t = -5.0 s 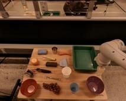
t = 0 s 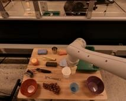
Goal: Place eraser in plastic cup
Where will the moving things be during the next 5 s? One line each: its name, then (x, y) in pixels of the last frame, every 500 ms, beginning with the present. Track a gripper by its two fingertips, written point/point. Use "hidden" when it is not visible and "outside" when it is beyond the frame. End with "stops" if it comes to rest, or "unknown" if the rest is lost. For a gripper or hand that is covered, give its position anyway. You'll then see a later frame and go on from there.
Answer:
robot's right gripper: (73, 73)/(66, 60) (71, 73)/(64, 60) (67, 72)/(60, 59) (65, 71)/(58, 59) (64, 70)/(58, 58) (62, 69)/(56, 58) (58, 68)/(52, 56) (54, 68)/(49, 56) (52, 69)/(48, 57) (52, 70)/(48, 58) (52, 70)/(48, 60)

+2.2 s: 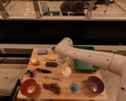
robot's right gripper: (64, 70)/(57, 58) (60, 68)/(54, 57) (56, 68)/(51, 56) (53, 68)/(48, 56) (52, 70)/(48, 58) (52, 70)/(48, 59) (52, 71)/(48, 60) (53, 70)/(50, 61) (54, 69)/(51, 60) (53, 67)/(51, 62) (52, 64)/(52, 63)

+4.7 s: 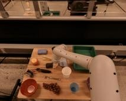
black rectangular eraser: (52, 65) (52, 63) (53, 60) (53, 59) (58, 65) (62, 73) (66, 80) (70, 85) (72, 86) stops
robot's right gripper: (53, 66)/(52, 63) (53, 63)/(53, 62) (54, 59)/(54, 59) (55, 59)/(55, 58) (61, 65)/(60, 64) (65, 72)/(64, 71) (69, 79)/(69, 78) (72, 84)/(71, 83) (74, 85)/(74, 84) (76, 87)/(76, 84) (76, 91)/(74, 78)

